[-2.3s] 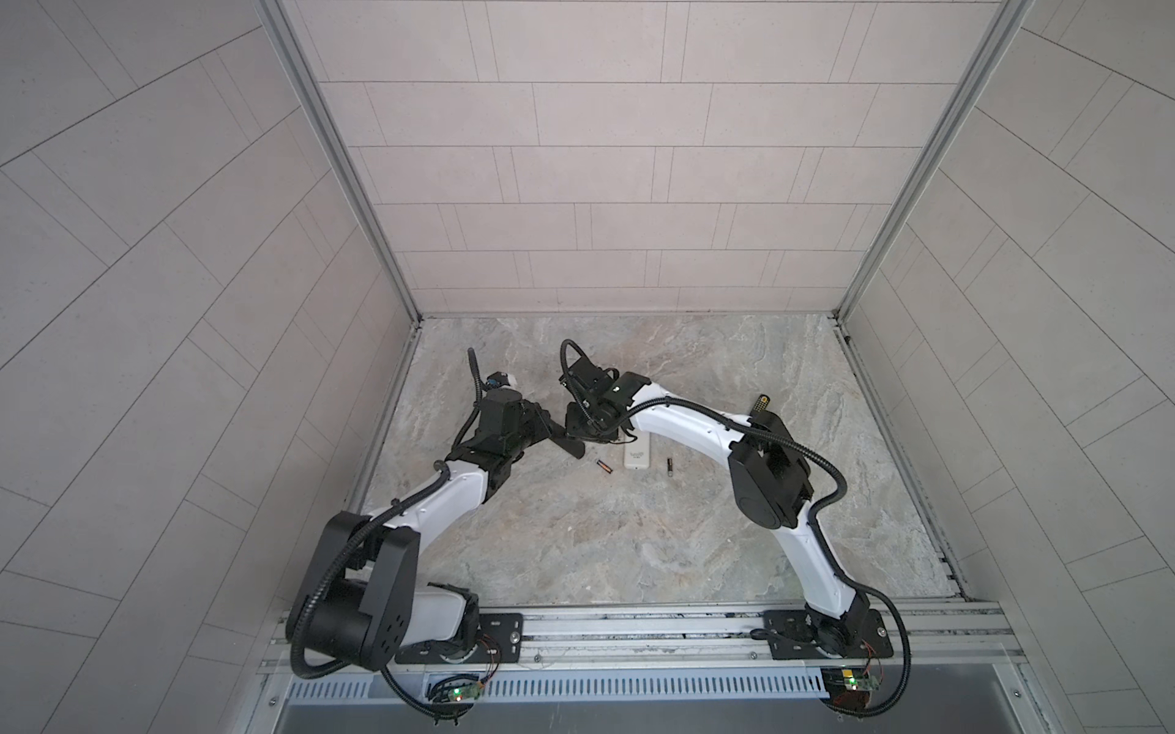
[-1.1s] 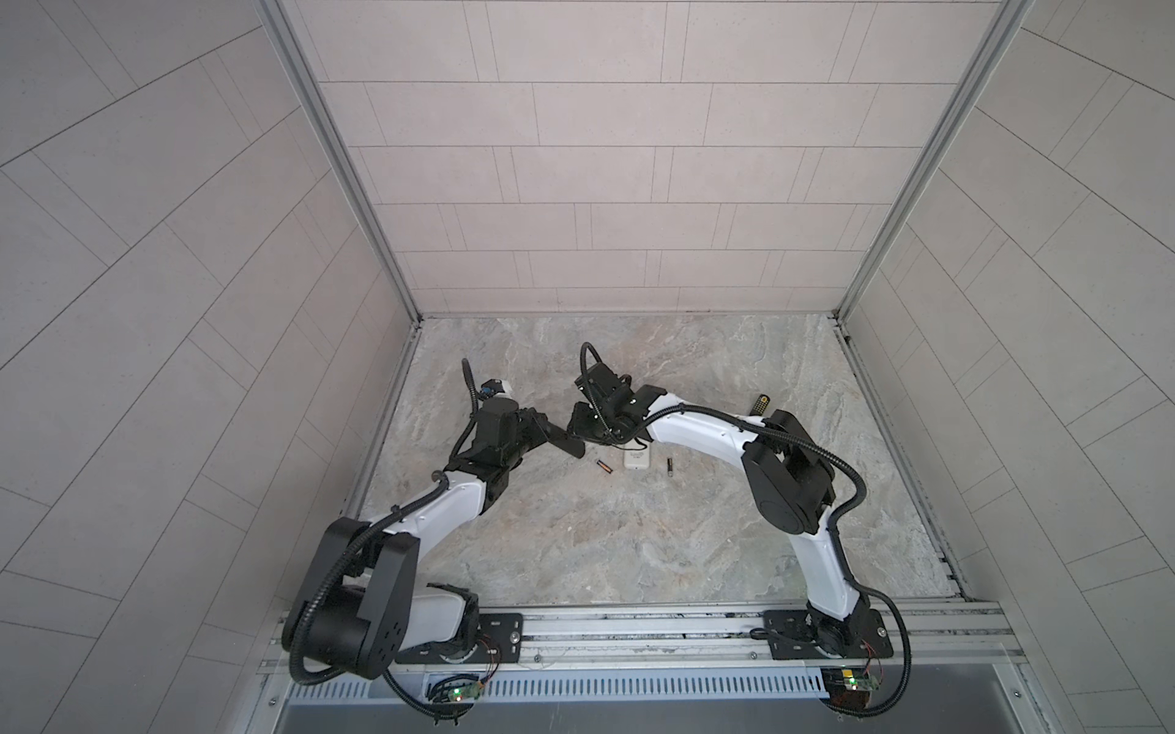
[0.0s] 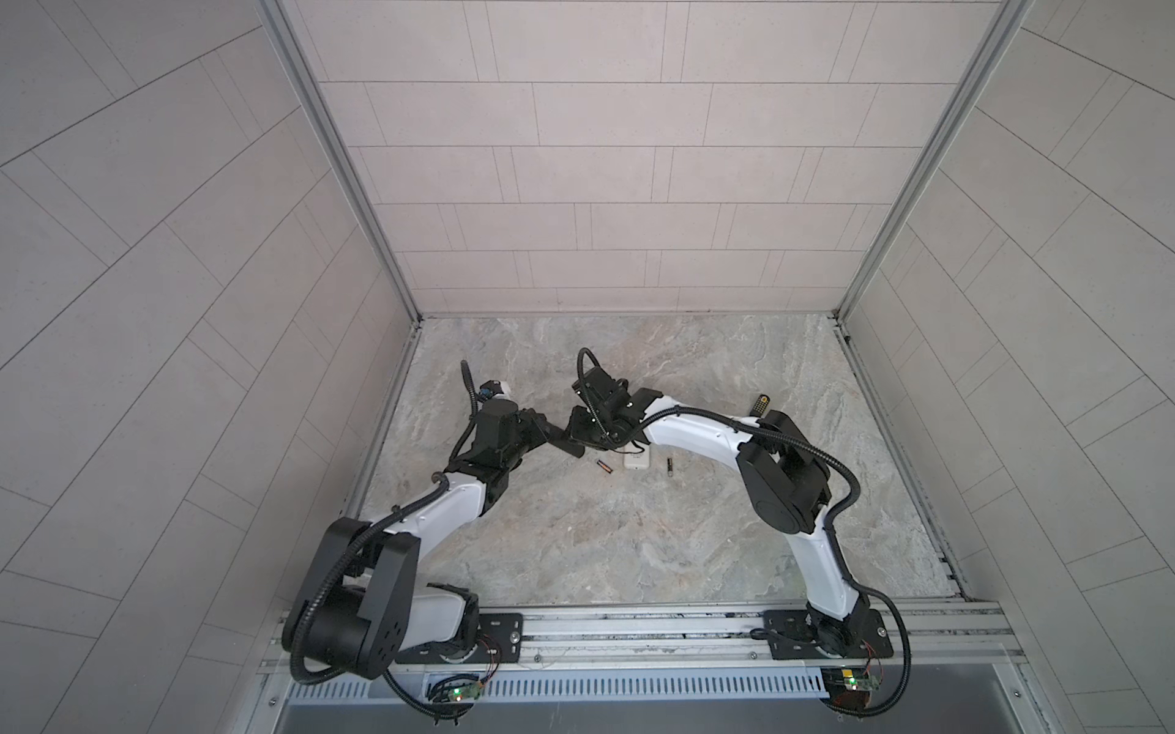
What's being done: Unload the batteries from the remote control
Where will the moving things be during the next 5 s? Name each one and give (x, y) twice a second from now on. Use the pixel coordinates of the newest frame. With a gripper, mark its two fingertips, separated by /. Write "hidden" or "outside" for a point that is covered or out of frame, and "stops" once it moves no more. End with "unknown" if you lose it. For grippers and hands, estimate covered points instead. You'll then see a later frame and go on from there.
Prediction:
black remote control: (549, 429) (547, 429) (545, 428) (545, 428) (544, 432) (541, 431) (530, 424) (560, 415) (594, 447) (600, 467) (598, 477)
left gripper: (538, 435)/(549, 418) (536, 435)/(547, 418) (534, 433)/(545, 417) (534, 433)/(545, 417) (533, 437)/(544, 421) (529, 436)/(540, 419) (517, 429)/(528, 412) (540, 415)/(551, 397) (572, 444)/(583, 428) (577, 469)/(585, 450) (574, 485)/(577, 464)
right gripper: (569, 437)/(580, 444) (567, 437)/(578, 444) (564, 435)/(575, 442) (560, 437)/(573, 444) (561, 440)/(574, 448) (578, 431)/(591, 438) (608, 408)/(623, 413) (676, 395)/(691, 402) (697, 421)/(714, 427) (709, 427)/(726, 434) (726, 422)/(743, 430)

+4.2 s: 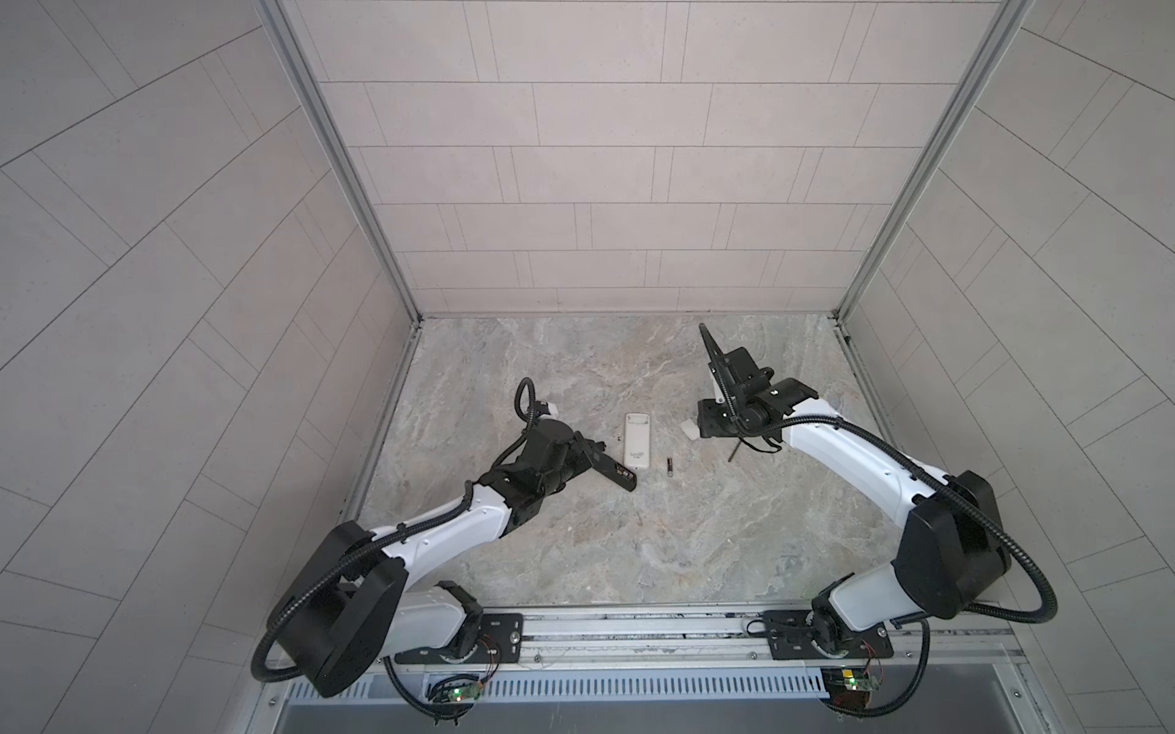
black remote control: (600, 461) (599, 471) (598, 482) stops
black and yellow screwdriver: (749, 426) (749, 426) (749, 426) (749, 426) (749, 426) (749, 426) (750, 427) (741, 423) (721, 426) stops
left gripper: (578, 459)/(589, 442) (576, 475)/(581, 456) (573, 492)/(574, 470) (573, 499)/(569, 475) (586, 470)/(580, 444) (606, 459)/(603, 432) (611, 454)/(609, 427) (616, 450)/(615, 422) (657, 454)/(664, 426) (692, 461)/(705, 435) (701, 458)/(716, 438)
right gripper: (699, 429)/(716, 437) (716, 425)/(733, 433) (732, 420)/(750, 429) (745, 414)/(765, 424) (740, 400)/(769, 413) (741, 403)/(766, 413) (748, 406)/(764, 413) (740, 402)/(753, 407) (720, 403)/(733, 408) stops

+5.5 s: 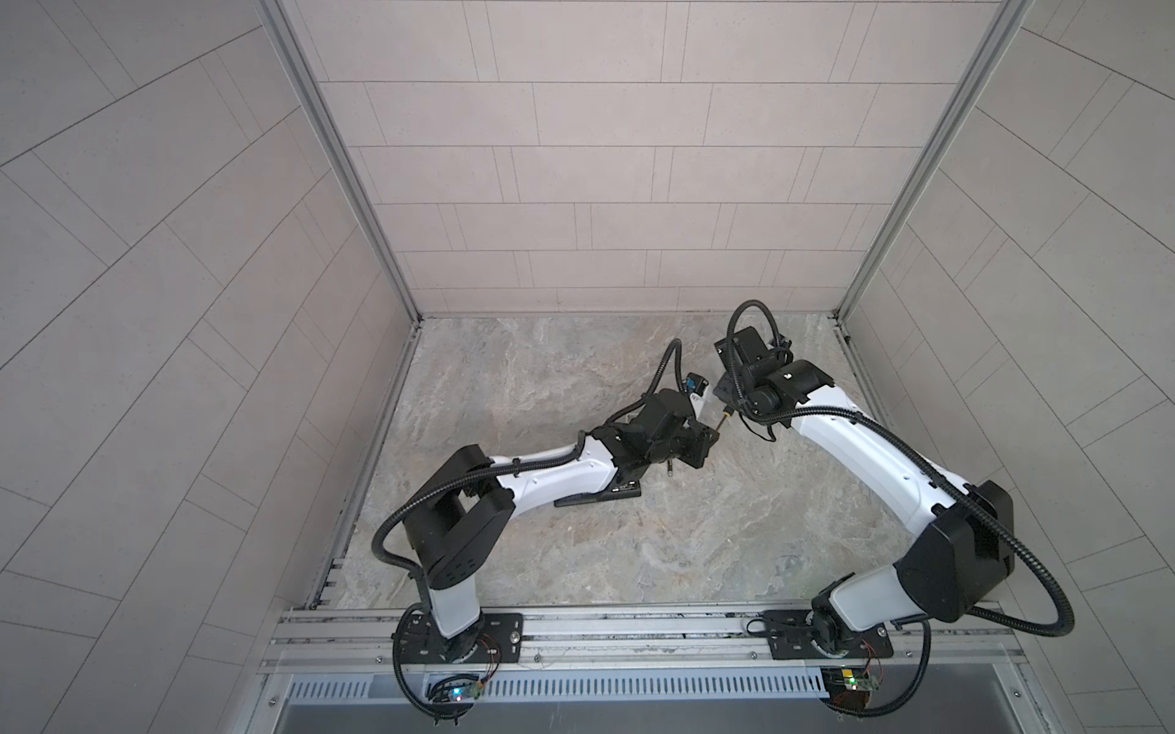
black and yellow screwdriver: (725, 415) (725, 413) (719, 391) (720, 389) (727, 400) (729, 406) (727, 419) (681, 443) (675, 436) (678, 418) (686, 408)
left gripper: (707, 446)/(718, 433) (709, 435)/(716, 431) (702, 419)/(708, 414) (705, 418)/(710, 413) (712, 426)/(717, 421) (714, 436)/(721, 428) (654, 422)/(663, 403) (583, 458)/(585, 432) (584, 488)/(591, 462) (633, 479)/(646, 456) (652, 473)/(668, 449)
right gripper: (727, 398)/(738, 406) (723, 393)/(742, 406) (738, 382)/(747, 396) (740, 369)/(747, 385) (735, 371)/(744, 386) (732, 380)/(744, 392) (734, 392)/(745, 403) (681, 422)/(694, 429) (673, 418)/(686, 423) (676, 399)/(689, 406) (683, 390)/(695, 399)

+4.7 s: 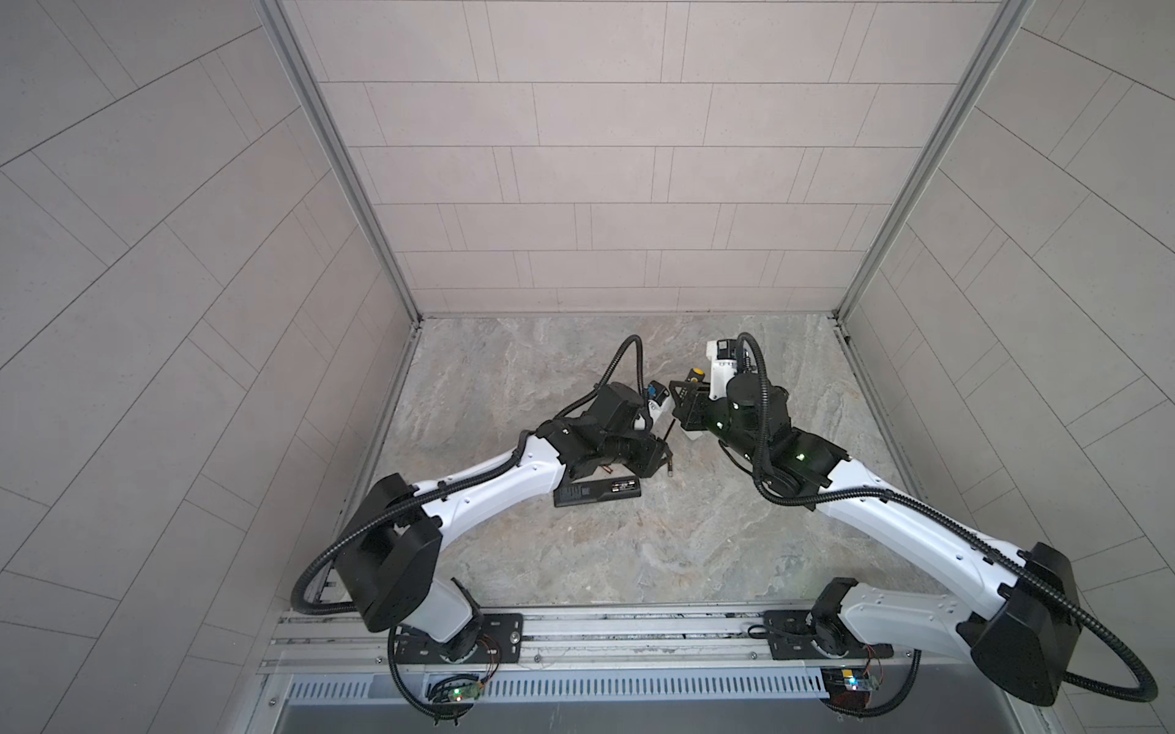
black and yellow screwdriver: (679, 411) (689, 406) (695, 411) (689, 424) stops
left gripper: (652, 473)/(666, 451) (652, 472)/(669, 448) (645, 475)/(665, 449) (633, 481)/(656, 457) (619, 474)/(646, 445) (634, 489)/(658, 465) (657, 487)/(683, 461) (659, 481)/(685, 457) stops
right gripper: (678, 393)/(690, 400) (686, 389)/(698, 399) (695, 396)/(704, 408) (692, 409)/(701, 420) (700, 411)/(709, 422) stops

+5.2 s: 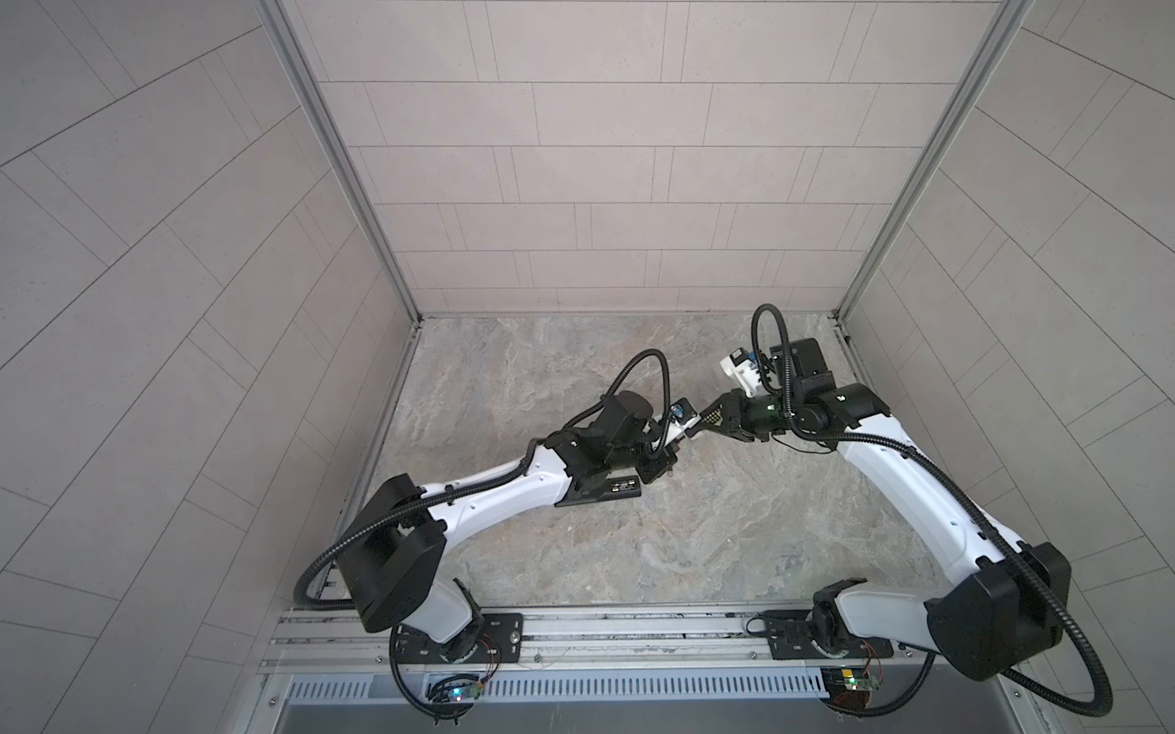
black and yellow screwdriver: (698, 428) (699, 429) (708, 428) (707, 428) (705, 427) (701, 427) (696, 430) (691, 434) (678, 443) (668, 456) (664, 457)
left gripper: (652, 479)/(674, 455) (630, 468)/(655, 440) (628, 488)/(652, 462) (647, 486)/(673, 462) (658, 483)/(683, 460) (649, 477)/(673, 452) (632, 467)/(654, 441) (615, 457)/(634, 430) (587, 466)/(597, 439) (567, 489)/(567, 462) (569, 499)/(569, 474)
right gripper: (701, 415)/(711, 426) (705, 415)/(712, 426) (712, 415)/(719, 426) (711, 415)/(718, 426) (709, 414)/(716, 425) (705, 414)/(712, 425) (700, 417)/(708, 428) (696, 421)/(703, 432) (683, 431)/(690, 442) (669, 447)/(678, 456) (661, 450)/(672, 459)

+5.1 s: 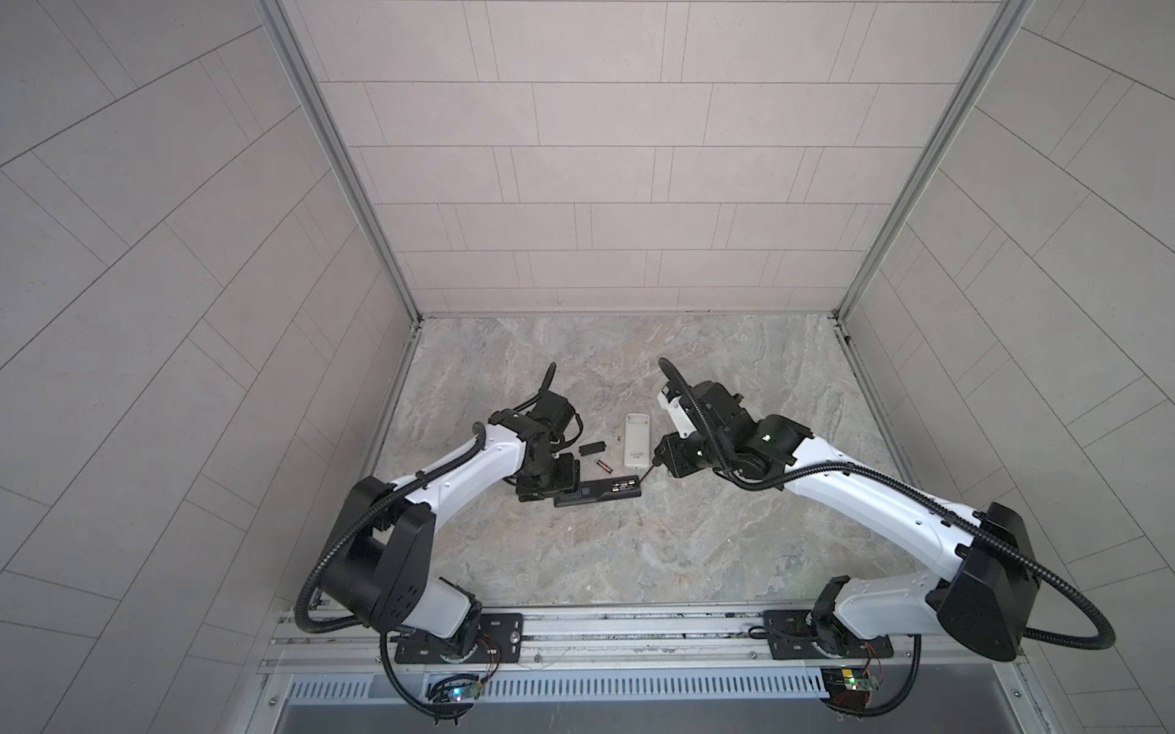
right gripper: (659, 450)/(670, 459) (655, 450)/(665, 457) (656, 448)/(666, 456) (658, 446)/(668, 455) (661, 444)/(670, 453) (670, 444)/(678, 453) (678, 444)/(685, 453) stops

